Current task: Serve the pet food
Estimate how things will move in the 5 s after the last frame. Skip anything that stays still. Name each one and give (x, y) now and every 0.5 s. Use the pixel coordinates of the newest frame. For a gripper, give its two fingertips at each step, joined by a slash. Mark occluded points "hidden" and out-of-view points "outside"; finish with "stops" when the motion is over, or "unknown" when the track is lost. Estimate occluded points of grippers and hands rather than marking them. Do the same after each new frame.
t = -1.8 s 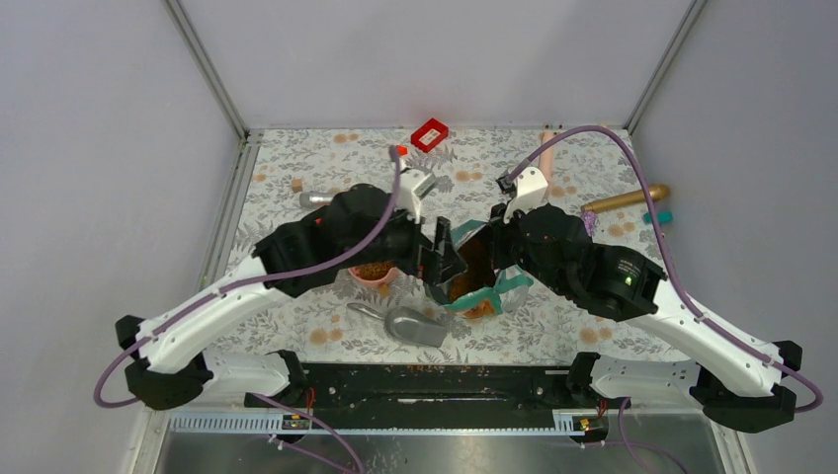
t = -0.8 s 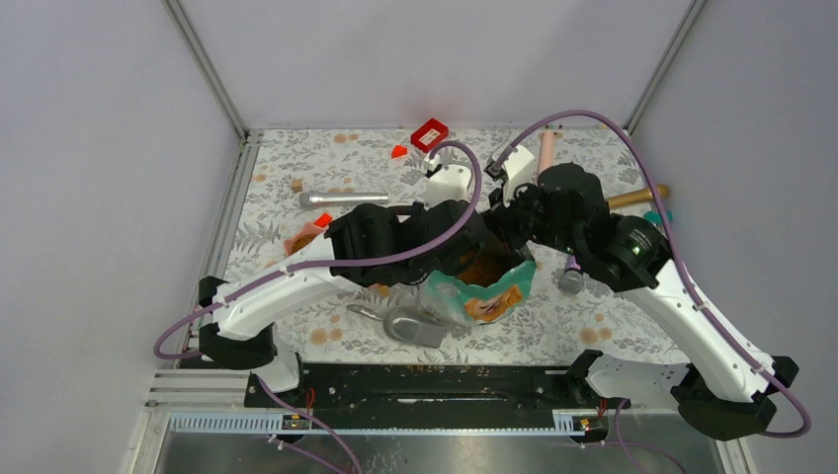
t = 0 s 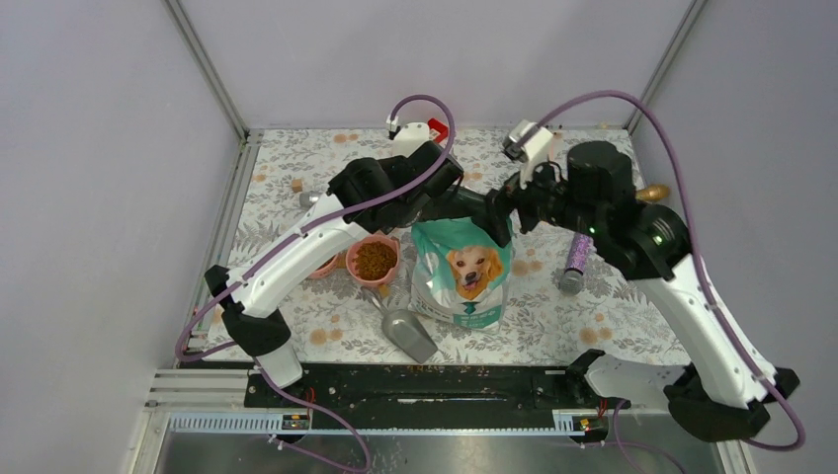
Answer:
robot's left gripper: (414, 204)/(415, 204) (418, 206)/(419, 206) (369, 211)/(415, 208) (377, 220)/(412, 238) (413, 217)/(435, 249) (439, 225)/(442, 239) (432, 244)/(432, 244) (435, 234)/(435, 234) (425, 209)/(433, 245) (439, 222)/(432, 261) (449, 242)/(449, 244)
robot's right gripper: (473, 216)/(504, 184) (487, 243)/(511, 210) (485, 237)/(485, 237) (494, 235)/(494, 235) (497, 240)/(497, 240) (502, 250)/(502, 250) (509, 235)/(510, 235) (510, 256)/(527, 238) (501, 254)/(515, 235) (502, 252)/(513, 238) (504, 250)/(508, 245)

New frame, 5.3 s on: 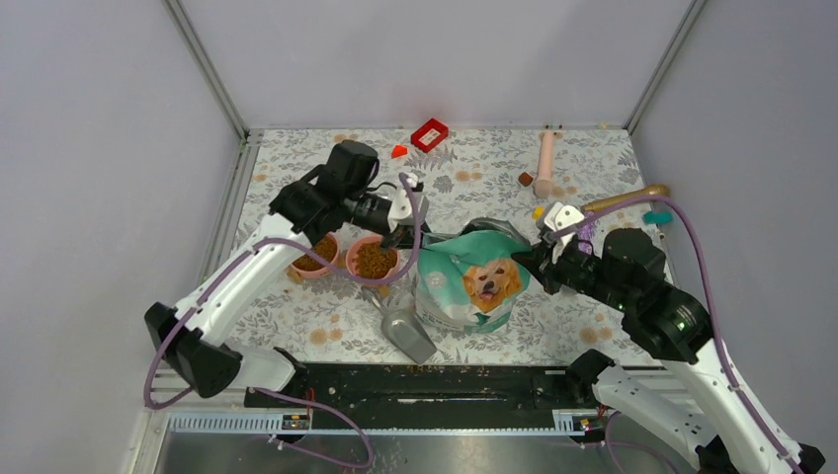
green dog food bag: (471, 275) (470, 277) (469, 279) (468, 282) (467, 284) (466, 284) (467, 284) (466, 290) stops
robot's left gripper: (439, 246)/(439, 246) (427, 243)/(427, 243) (421, 245)/(421, 245) (420, 248)/(420, 248) (418, 252)/(418, 252) (423, 234)/(415, 274) (440, 232)/(436, 261) (432, 257)/(432, 257) (424, 265)/(424, 265) stops
robot's right gripper: (514, 252)/(514, 252) (519, 268)/(520, 265) (504, 276)/(512, 250) (506, 272)/(510, 254) (506, 263)/(506, 263) (506, 264)/(506, 264) (506, 264)/(506, 264) (509, 261)/(509, 261) (496, 266)/(497, 262) (484, 274)/(484, 272) (483, 271)/(484, 258)

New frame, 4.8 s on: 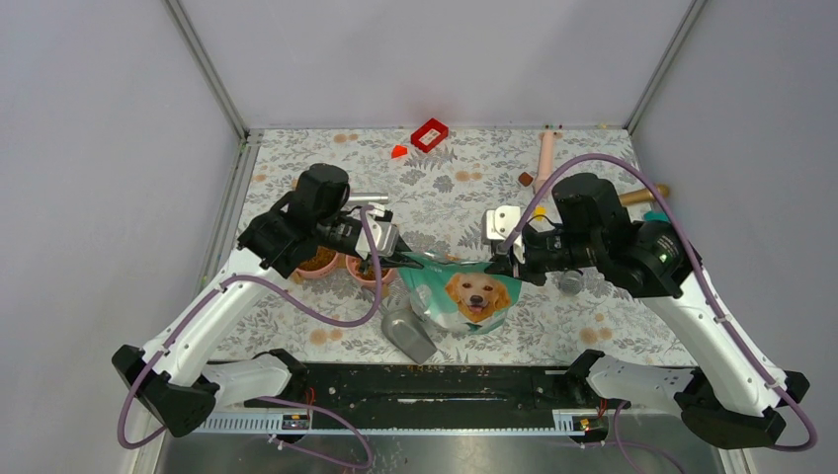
robot's left gripper: (424, 264)/(424, 264) (422, 266)/(422, 266) (423, 264)/(423, 264) (423, 264)/(423, 264) (422, 253)/(418, 276) (424, 258)/(424, 258) (437, 250)/(433, 279) (442, 252)/(441, 273) (453, 263)/(453, 263) (451, 259)/(451, 259) (451, 256)/(451, 256)
robot's right gripper: (485, 270)/(485, 268) (471, 273)/(471, 260) (464, 275)/(465, 260) (448, 265)/(448, 265) (450, 264)/(450, 264) (450, 264)/(450, 264) (450, 265)/(450, 265) (452, 266)/(452, 266) (456, 267)/(456, 267) (466, 269)/(468, 259) (480, 260)/(482, 254)

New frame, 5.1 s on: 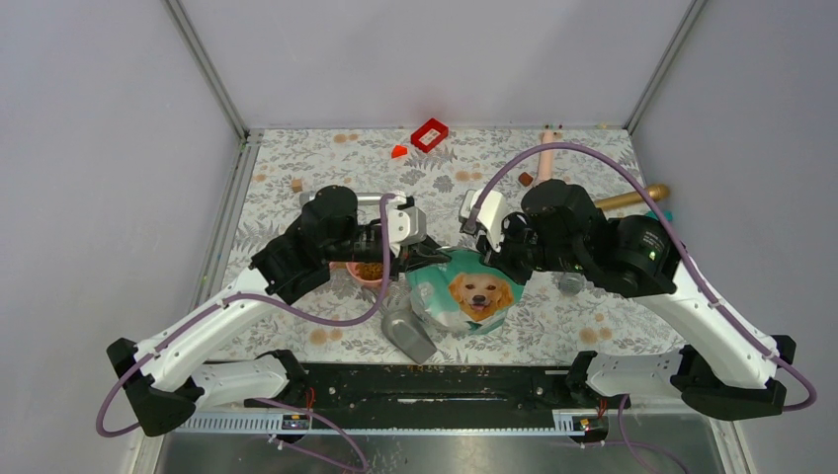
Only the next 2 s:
robot's left gripper: (451, 255)/(451, 255) (451, 256)/(451, 256) (431, 186)/(448, 235) (313, 120)/(353, 106) (239, 233)/(267, 200)
robot's right gripper: (483, 258)/(483, 258) (499, 262)/(500, 259) (494, 269)/(517, 221) (574, 163)/(627, 164) (613, 202)/(648, 225)

